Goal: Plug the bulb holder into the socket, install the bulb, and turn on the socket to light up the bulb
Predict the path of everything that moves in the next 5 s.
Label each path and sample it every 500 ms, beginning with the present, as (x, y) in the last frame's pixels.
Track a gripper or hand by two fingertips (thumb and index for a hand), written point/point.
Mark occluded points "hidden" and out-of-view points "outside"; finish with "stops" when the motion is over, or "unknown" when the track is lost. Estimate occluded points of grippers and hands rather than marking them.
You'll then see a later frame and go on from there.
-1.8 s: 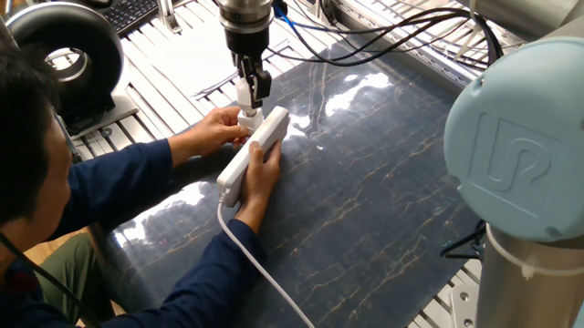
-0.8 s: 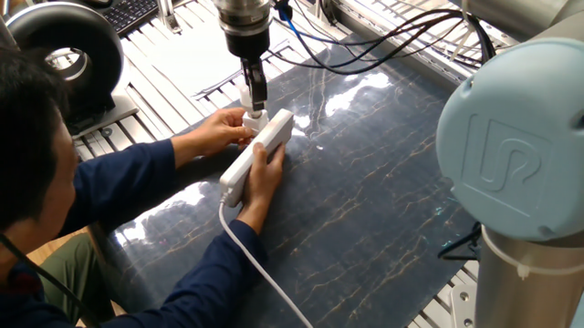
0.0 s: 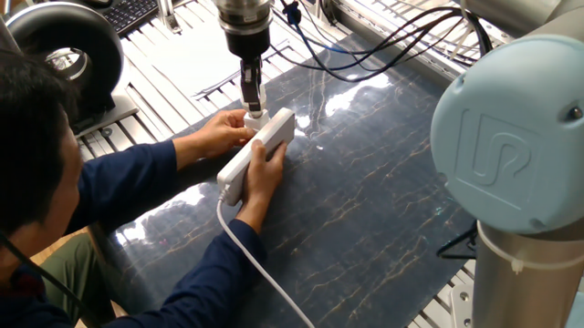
gripper: (255, 111)/(255, 110) (253, 112)/(253, 112) (251, 111)/(252, 111) (251, 109)/(251, 109) (250, 108)/(250, 108) (248, 107)/(249, 107) (246, 107)/(248, 107) (237, 107)/(257, 101) (233, 106)/(258, 98) (232, 106)/(258, 96) (236, 104)/(260, 94)

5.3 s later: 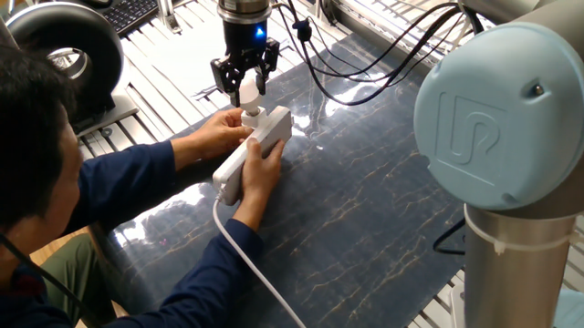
gripper: (236, 104)/(260, 93) (236, 103)/(258, 91) (238, 102)/(257, 87) (239, 102)/(254, 84) (244, 105)/(253, 84) (246, 106)/(250, 84) (244, 109)/(242, 86) (245, 113)/(238, 91) (254, 111)/(244, 89) (257, 110)/(246, 90) (253, 99)/(252, 99)

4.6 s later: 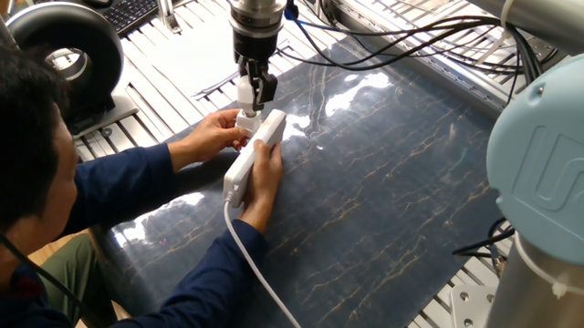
white light bulb: (248, 95) (249, 95) (250, 96) (250, 98) (252, 99) (255, 100) stops
gripper: (257, 109)/(246, 91) (253, 99)/(253, 99) (252, 101)/(252, 101) (252, 103)/(252, 103) (255, 106)/(255, 105) (257, 108)/(257, 108) (258, 109)/(258, 108) (259, 112)/(259, 111) (258, 113)/(258, 113) (256, 115)/(256, 115) (255, 117)/(255, 117)

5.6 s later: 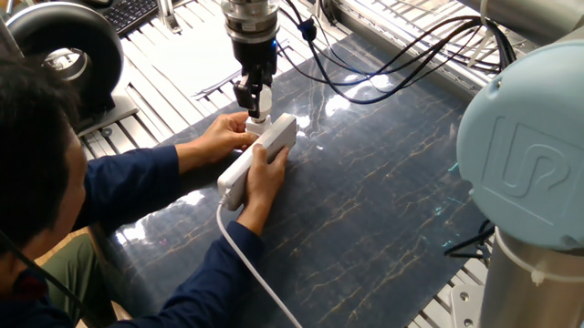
gripper: (254, 118)/(254, 118) (254, 119)/(255, 119) (254, 121)/(254, 121) (253, 121)/(254, 121) (253, 120)/(253, 120) (236, 119)/(262, 109) (227, 113)/(261, 97) (237, 107)/(262, 84) (236, 111)/(251, 83) (241, 112)/(239, 83) (244, 112)/(230, 85)

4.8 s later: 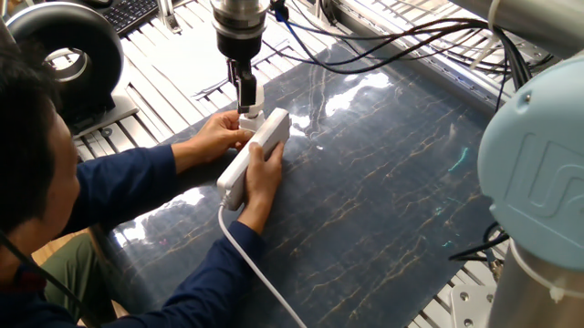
white light bulb: (252, 97) (251, 97) (251, 97) (251, 97) (252, 99) (253, 100) (254, 102) (255, 103) (256, 105) (259, 106) (262, 107)
gripper: (242, 112)/(233, 83) (248, 112)/(230, 86) (263, 114)/(241, 91) (267, 114)/(247, 94) (264, 113)/(247, 97) (256, 106)/(255, 106) (258, 106)/(258, 106) (259, 111)/(259, 111) (258, 119)/(258, 119) (258, 124)/(258, 124) (256, 124)/(256, 123)

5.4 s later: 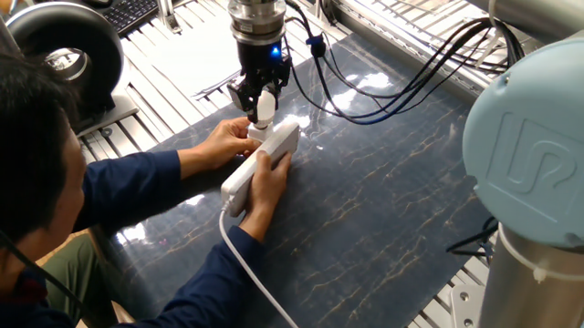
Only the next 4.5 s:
white light bulb: (264, 108) (257, 103) (250, 97) (258, 106) (258, 108) (257, 108) (256, 106) stops
white bulb holder: (260, 133) (257, 127) (254, 120) (259, 132) stops
white power strip: (260, 167) (257, 160) (255, 154) (255, 168) (256, 170) (260, 170) (259, 166) stops
hand on the left: (259, 144)/(252, 119) (255, 138)/(245, 116) (252, 132)/(239, 113) (257, 142)/(250, 119) (257, 144)/(249, 121) (257, 144)/(247, 120) stops
hand on the right: (263, 152)/(290, 153) (261, 147)/(287, 146) (258, 142)/(283, 139) (256, 154)/(286, 156) stops
gripper: (255, 123)/(255, 123) (244, 125)/(265, 116) (238, 118)/(270, 102) (249, 111)/(270, 86) (246, 116)/(262, 89) (248, 122)/(251, 94) (253, 121)/(243, 94) (259, 119)/(242, 95) (262, 117)/(246, 97) (266, 118)/(248, 98)

